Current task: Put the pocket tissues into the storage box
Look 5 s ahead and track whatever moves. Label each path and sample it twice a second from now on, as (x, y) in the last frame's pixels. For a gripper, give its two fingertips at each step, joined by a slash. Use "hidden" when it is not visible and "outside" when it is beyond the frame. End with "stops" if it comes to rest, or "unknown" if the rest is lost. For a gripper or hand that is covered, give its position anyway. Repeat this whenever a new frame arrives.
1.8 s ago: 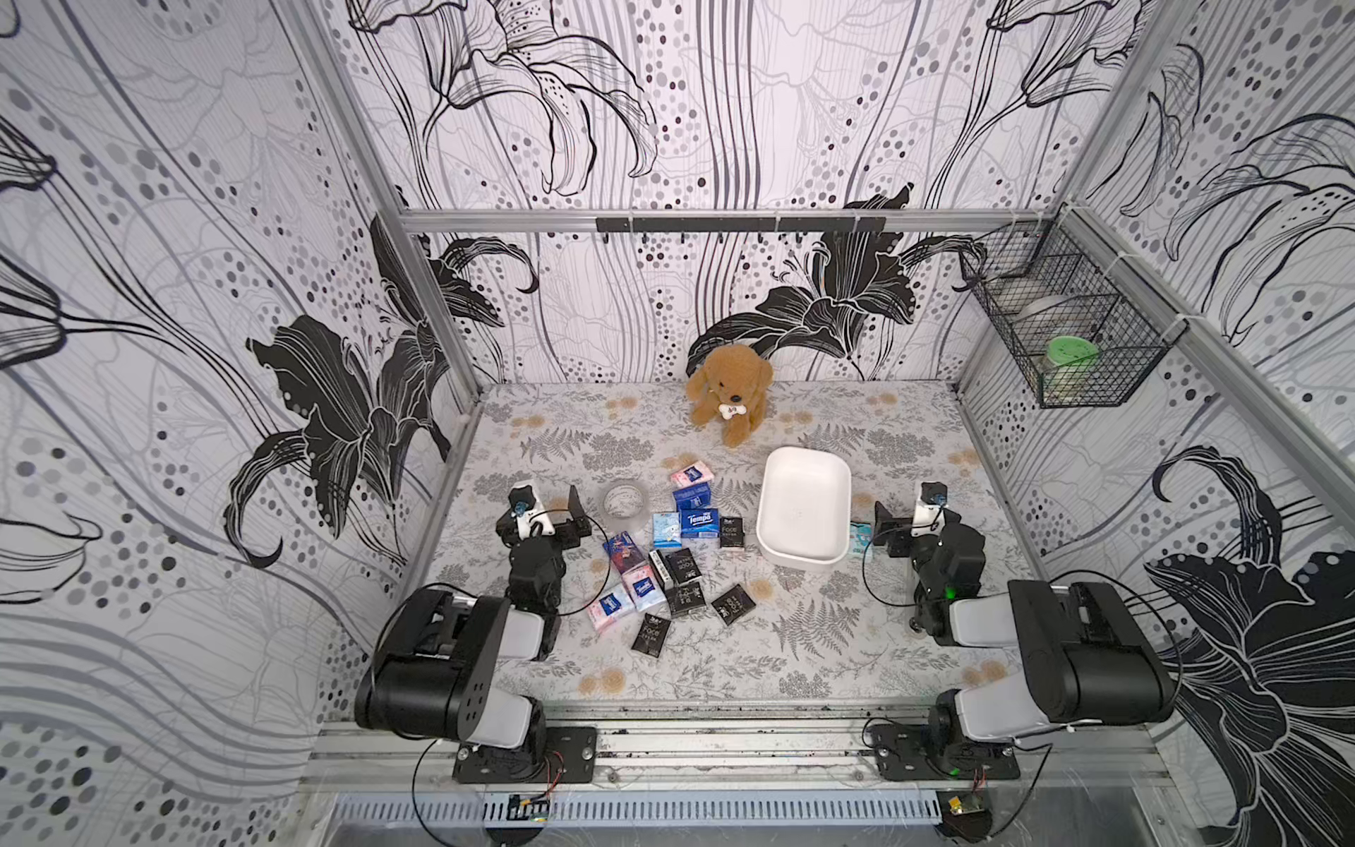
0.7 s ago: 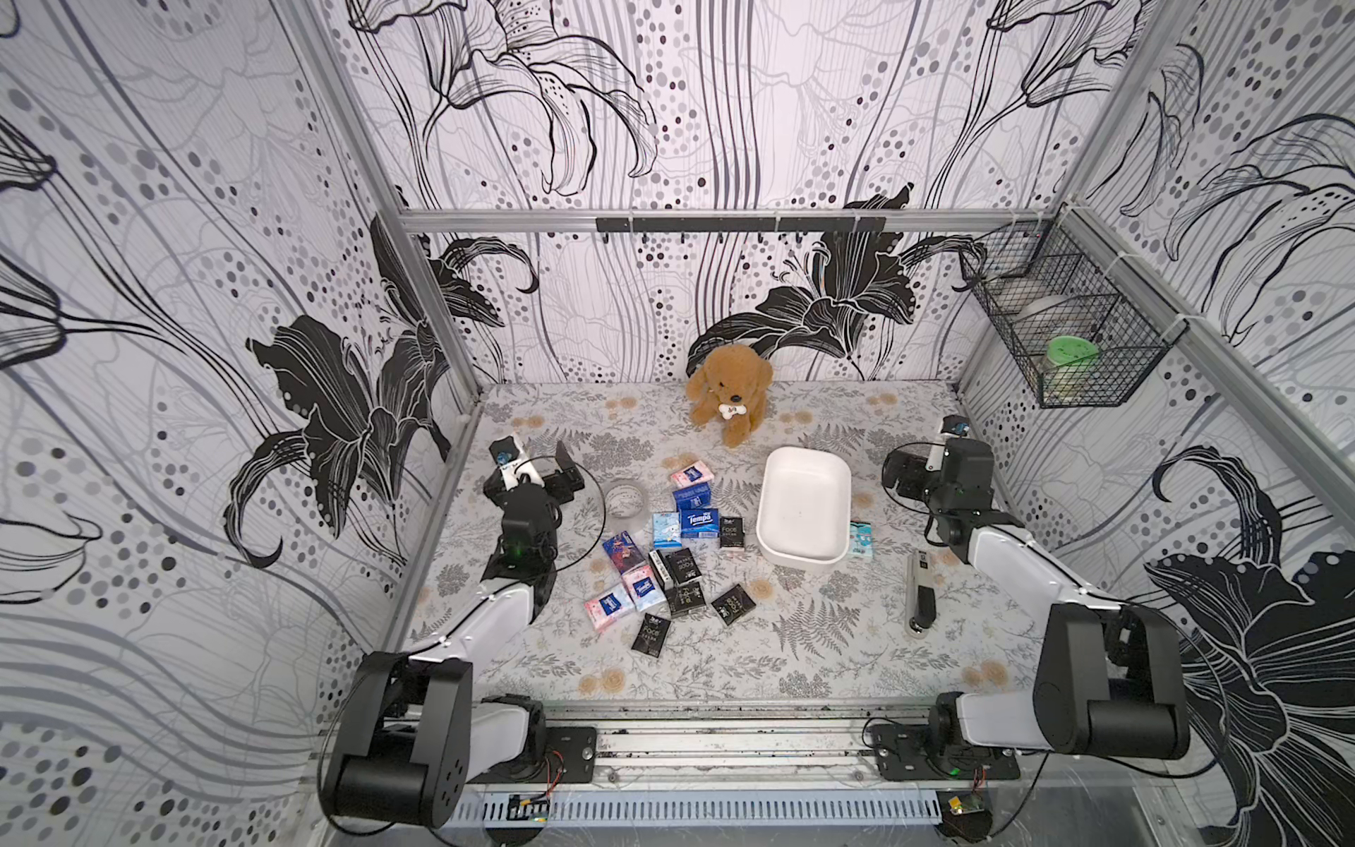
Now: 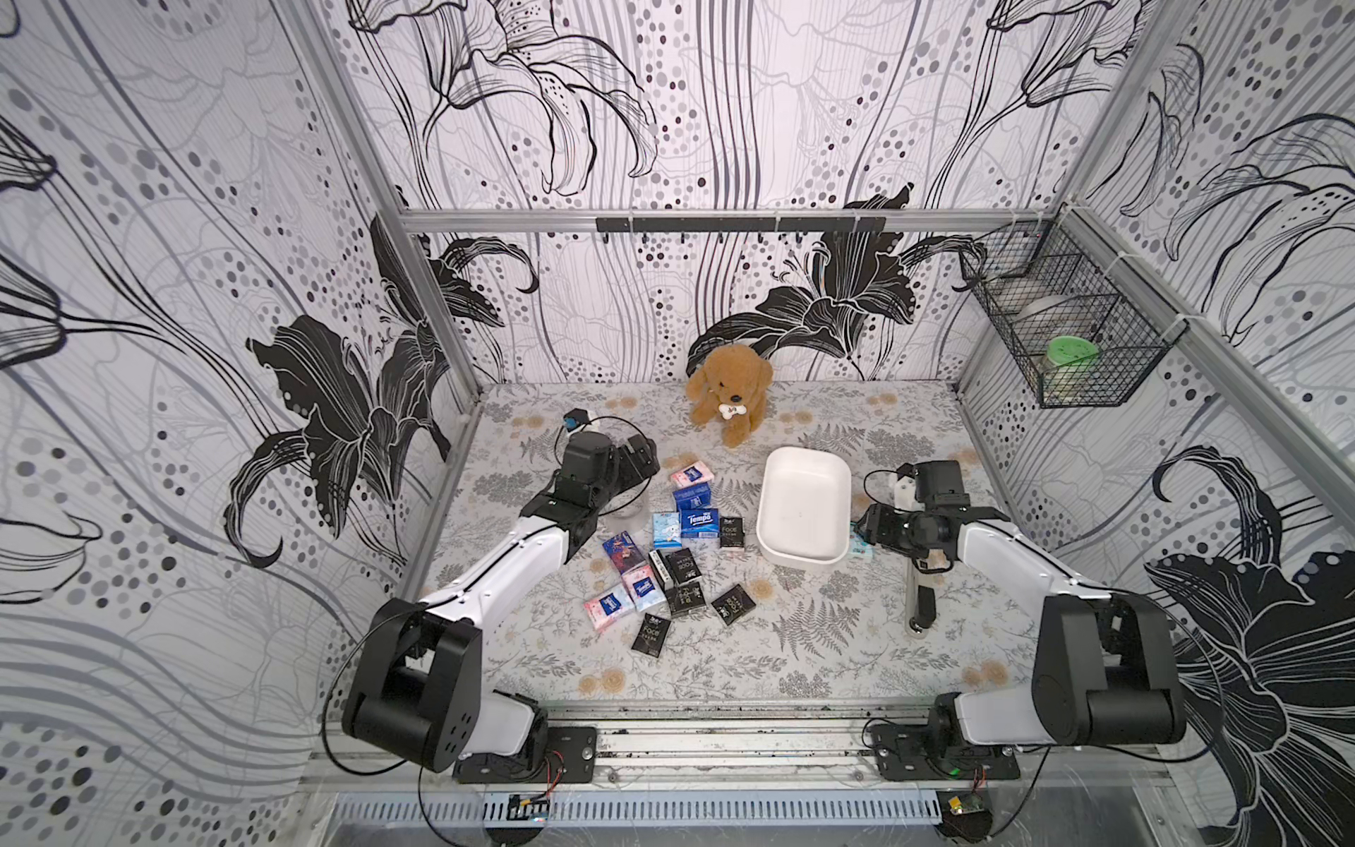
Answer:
teal tissue pack: (860, 538) hidden hidden hidden hidden hidden (777, 483) hidden hidden hidden hidden
robot's left gripper: (607, 466)/(648, 442) (624, 474)/(662, 449) (629, 475)/(666, 451) (633, 478)/(670, 453) (636, 485)/(673, 460) (612, 497)/(653, 473) (606, 500)/(648, 477) (595, 510)/(634, 482) (576, 515)/(612, 483) stops
robot's right gripper: (854, 529)/(879, 537) (838, 537)/(873, 543) (836, 537)/(870, 545) (849, 535)/(872, 541) (826, 481)/(848, 489) (775, 474)/(795, 483) (767, 454)/(796, 469) (729, 466)/(761, 474) (678, 484)/(710, 490) (662, 496)/(698, 493) (675, 523)/(712, 517)

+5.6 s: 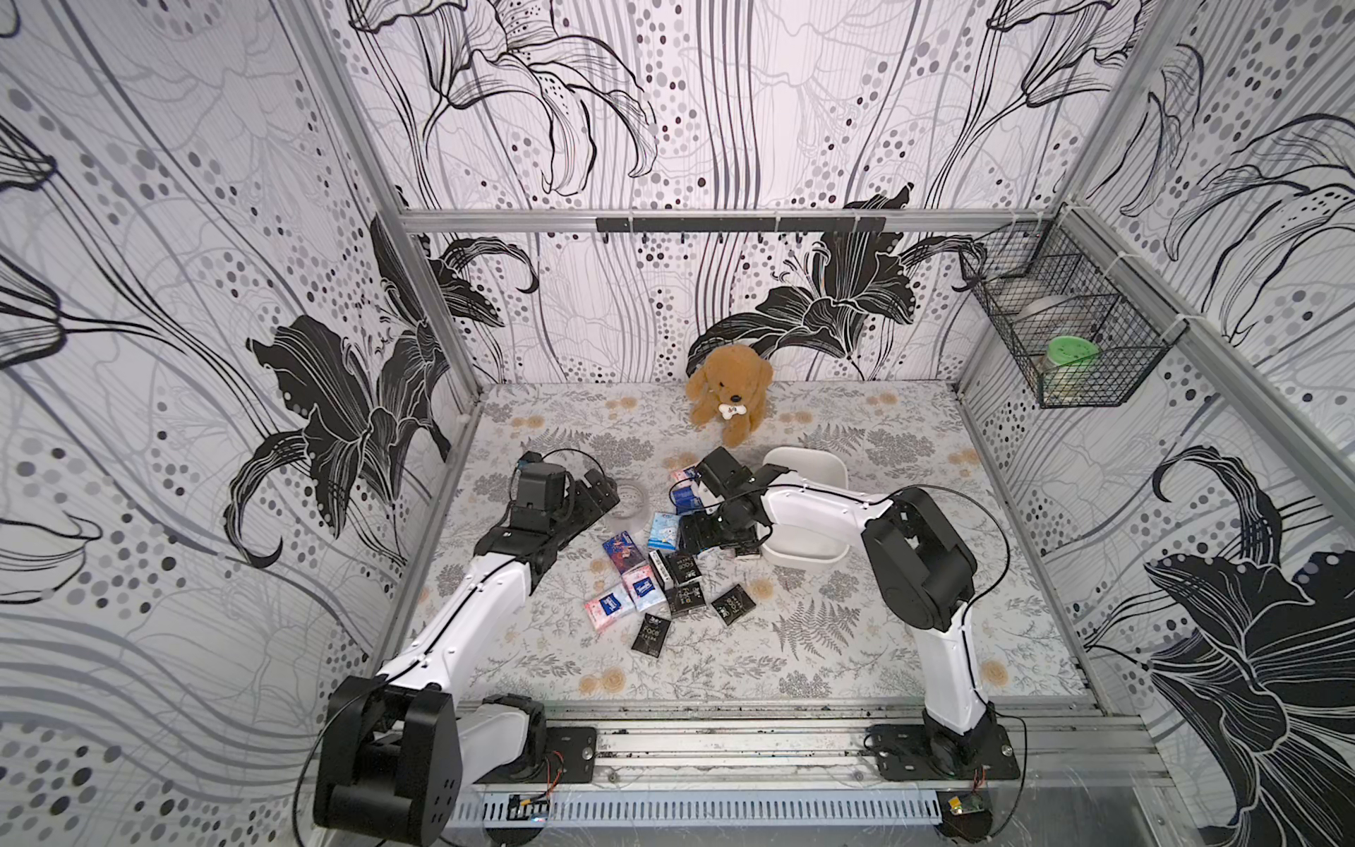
dark blue tissue pack: (701, 527) (702, 524) (702, 521) (704, 511) (757, 485) (798, 486) (786, 483) (777, 482) (777, 481) hidden hidden
robot's left gripper: (576, 515)/(613, 483) (577, 514)/(614, 483) (577, 516)/(613, 484) (578, 523)/(616, 492) (619, 519)/(662, 497) (622, 524)/(665, 502) (621, 520)/(665, 499) (619, 520)/(664, 500) (619, 513)/(663, 492) (585, 514)/(627, 487) (561, 521)/(604, 492)
robot's right gripper: (682, 549)/(720, 543) (682, 535)/(716, 527) (690, 538)/(712, 533) (692, 515)/(712, 511) (739, 481)/(759, 481) (797, 488)/(817, 490) (775, 475)/(795, 478) (764, 465)/(795, 471) (766, 453)/(801, 460) (693, 470)/(728, 474) (646, 459)/(678, 462)

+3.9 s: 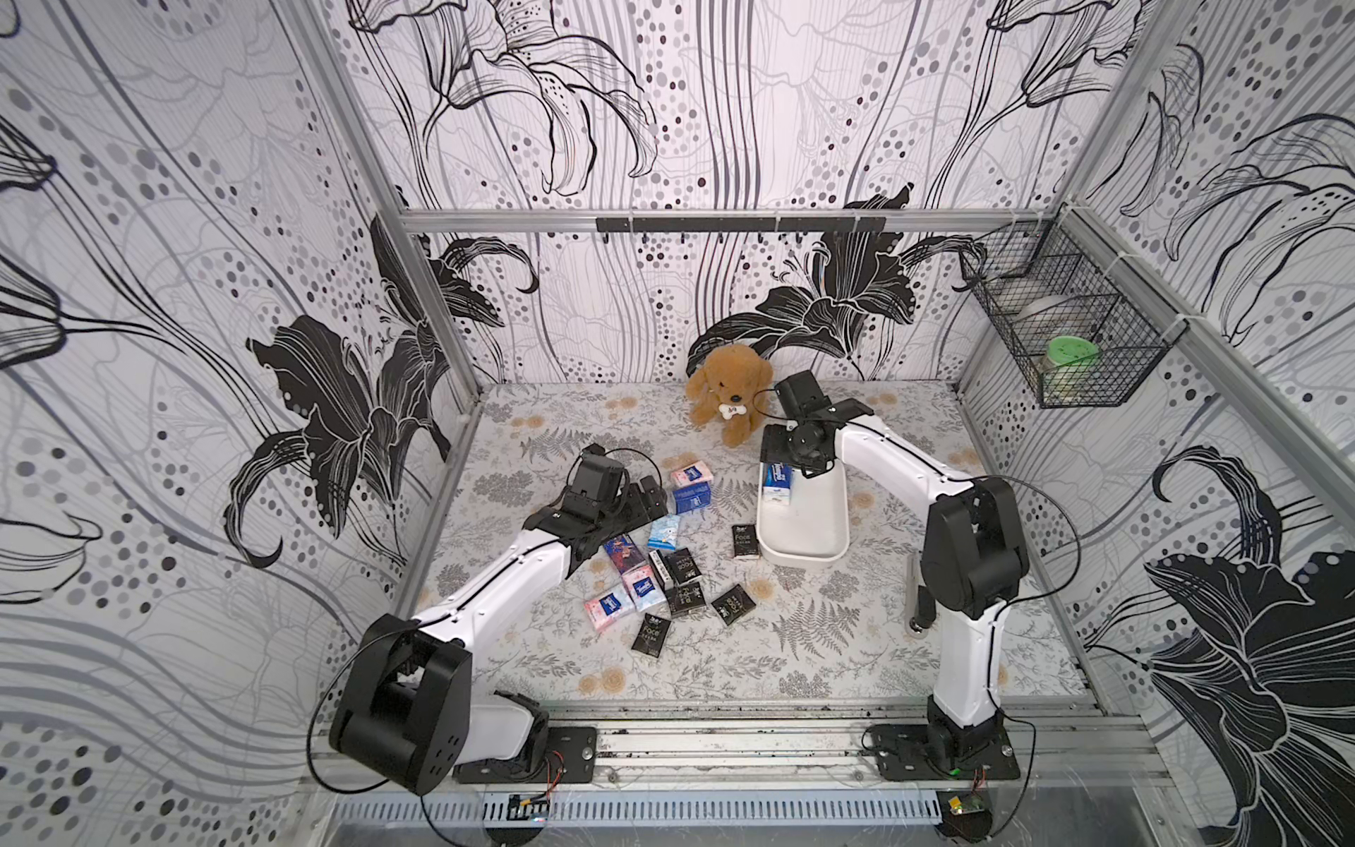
dark blue tissue pack: (692, 498) (693, 498) (694, 499) (694, 500) (720, 526) (722, 529) (720, 529) (727, 505) (740, 481) (769, 483) (797, 485)
robot's left gripper: (620, 516)/(663, 495) (595, 514)/(636, 488) (562, 520)/(604, 491) (562, 522)/(605, 493) (565, 522)/(607, 493) (567, 525)/(609, 497) (568, 524)/(609, 496) (567, 522)/(608, 494) (582, 520)/(621, 491) (592, 516)/(632, 488) (592, 510)/(633, 483)
robot's right gripper: (765, 453)/(800, 460) (711, 472)/(747, 476) (648, 456)/(680, 459) (653, 486)/(685, 488) (671, 505)/(705, 507) (700, 504)/(735, 504) (710, 519)/(732, 519) (713, 515)/(723, 515) (753, 464)/(763, 465) (802, 473)/(813, 472) (803, 479)/(816, 478)

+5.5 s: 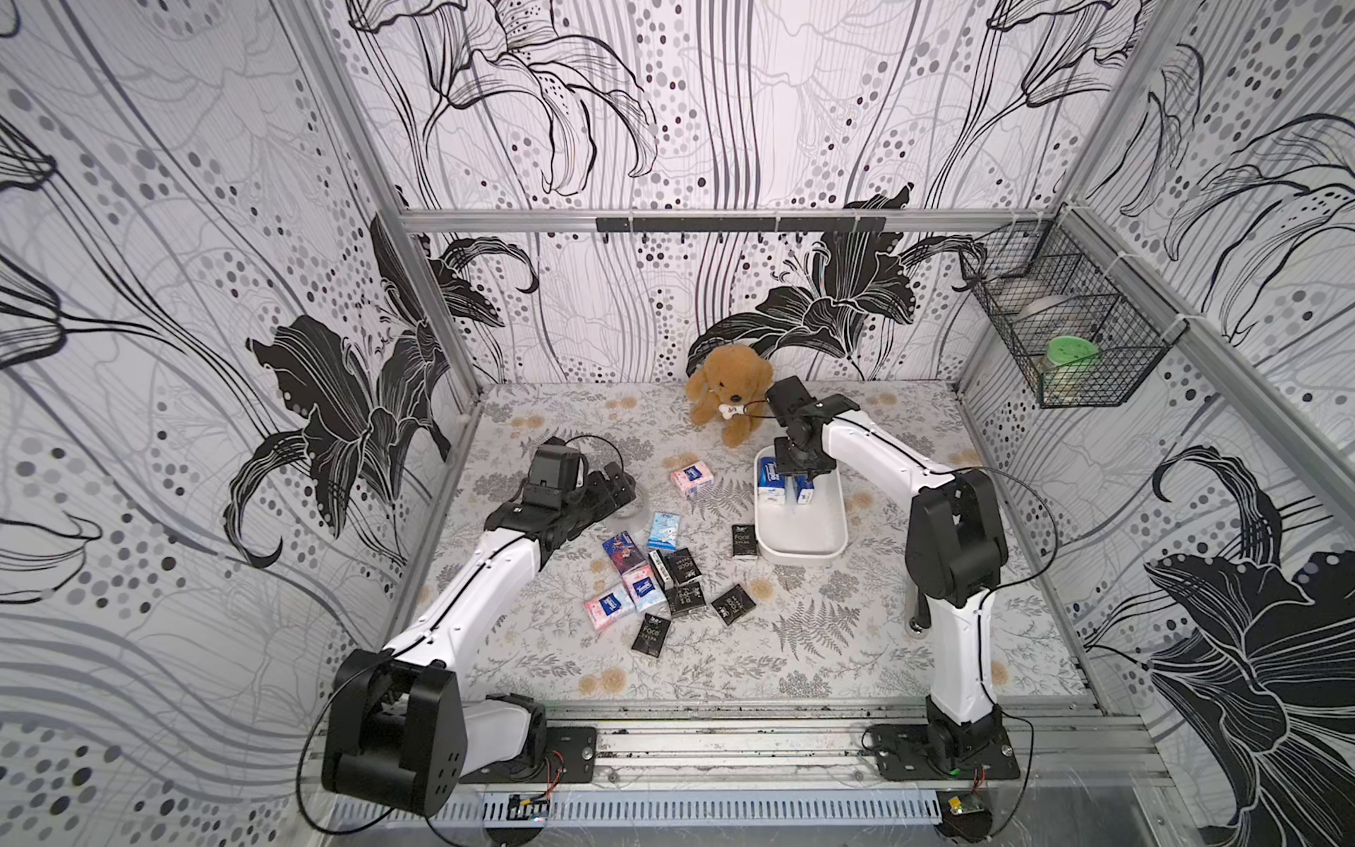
robot's left gripper: (592, 509)/(633, 482) (592, 510)/(633, 482) (592, 511)/(633, 484) (592, 511)/(633, 483) (591, 508)/(632, 481) (590, 508)/(631, 480) (590, 508)/(631, 481) (590, 509)/(631, 481) (589, 509)/(630, 481) (587, 521)/(628, 493) (564, 545)/(602, 513)
robot's right gripper: (791, 467)/(813, 466) (805, 473)/(817, 473) (814, 476)/(825, 476) (812, 474)/(824, 474) (812, 471)/(833, 472) (793, 461)/(809, 463) (792, 468)/(817, 473) (797, 474)/(821, 480) (790, 473)/(812, 481) (749, 464)/(788, 471) (642, 521)/(683, 520)

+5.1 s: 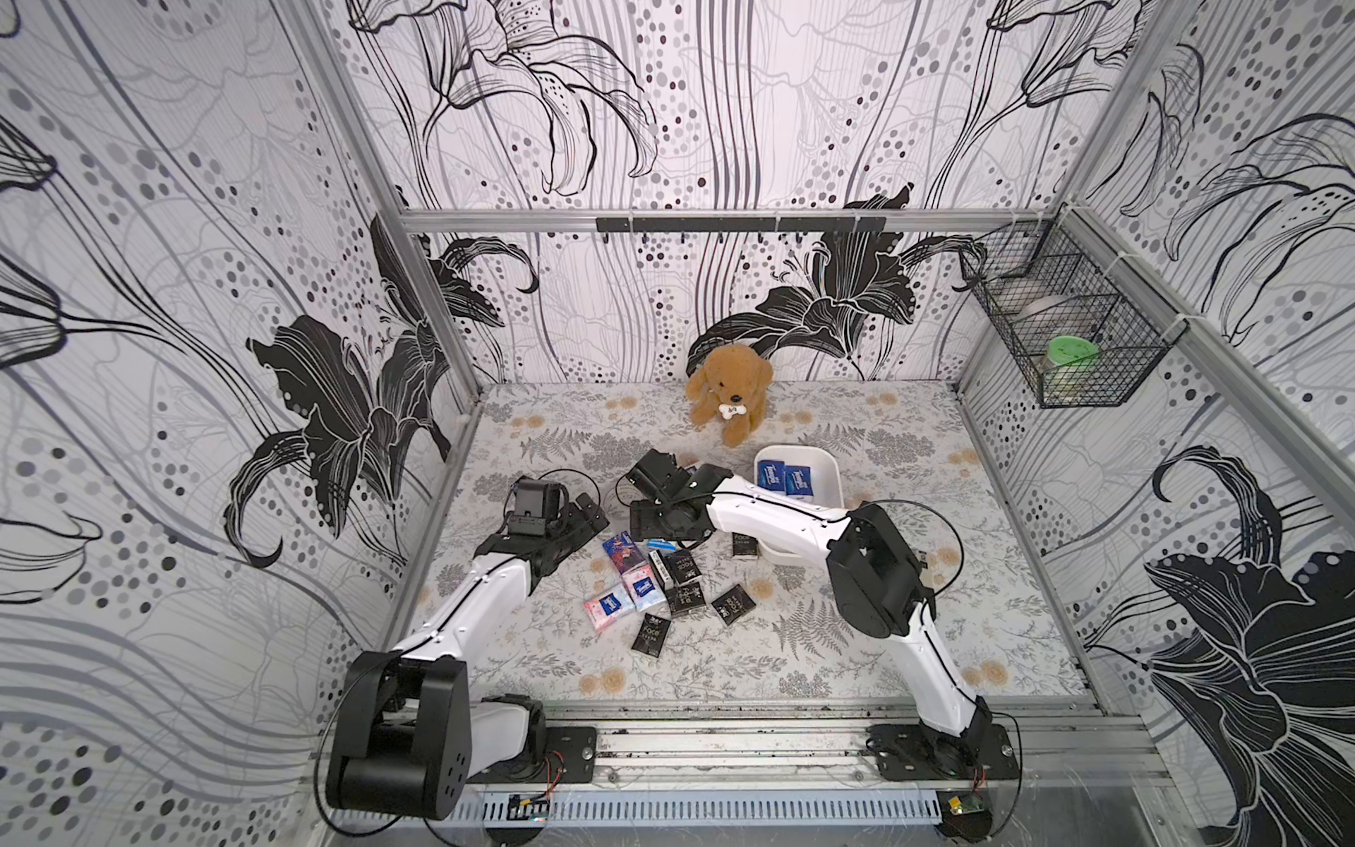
light blue tissue pack: (661, 536) (661, 536) (661, 536) (664, 534) (699, 519) (752, 496) (805, 472) stops
robot's left gripper: (564, 544)/(602, 512) (567, 540)/(603, 506) (569, 540)/(606, 507) (568, 539)/(605, 506) (570, 537)/(608, 505) (595, 531)/(634, 502) (598, 529)/(638, 501) (595, 532)/(636, 504) (598, 545)/(645, 522) (591, 562)/(639, 541) (602, 555)/(637, 539)
robot's right gripper: (638, 527)/(679, 527) (644, 526)/(684, 528) (651, 527)/(686, 529) (659, 526)/(679, 527) (675, 486)/(695, 486) (774, 471)/(795, 471) (794, 460)/(814, 460) (784, 470)/(812, 469) (788, 467)/(825, 470) (778, 519)/(816, 525) (778, 507)/(816, 516)

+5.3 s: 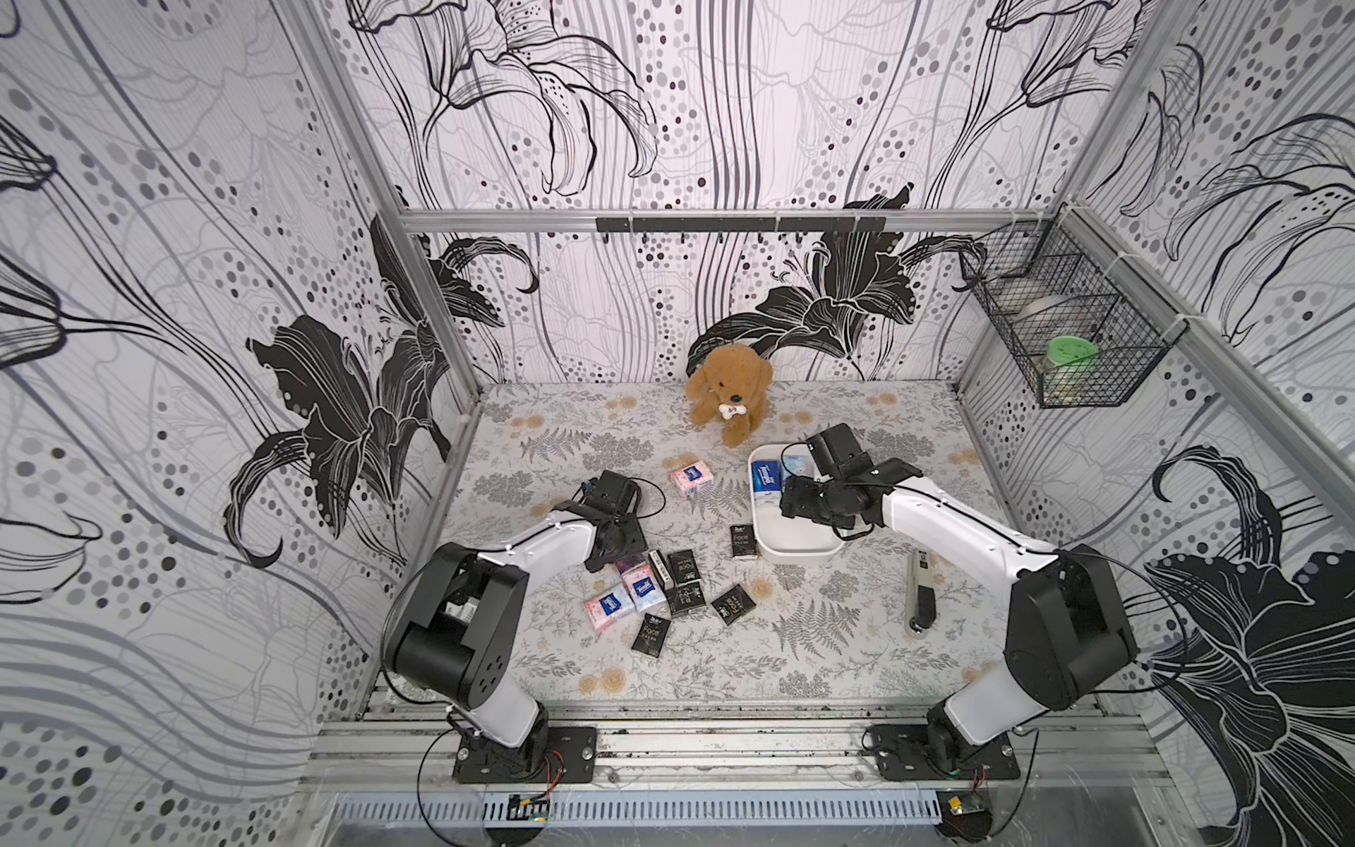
purple patterned tissue pack: (622, 551) (622, 551) (675, 506) (776, 521) (796, 527) (793, 526) stops
robot's left gripper: (604, 555)/(635, 541) (609, 552)/(629, 543) (649, 491)/(670, 484) (774, 503)/(797, 503) (778, 511)/(800, 513) (758, 501)/(801, 501) (653, 486)/(693, 470) (632, 506)/(672, 489) (620, 500)/(659, 480) stops
robot's right gripper: (781, 505)/(819, 513) (782, 502)/(820, 510) (786, 495)/(824, 505) (832, 494)/(870, 512) (847, 502)/(884, 524) (820, 497)/(844, 507) (780, 511)/(810, 521) (769, 516)/(806, 532) (770, 513)/(808, 528) (775, 515)/(811, 525) (775, 522)/(795, 527)

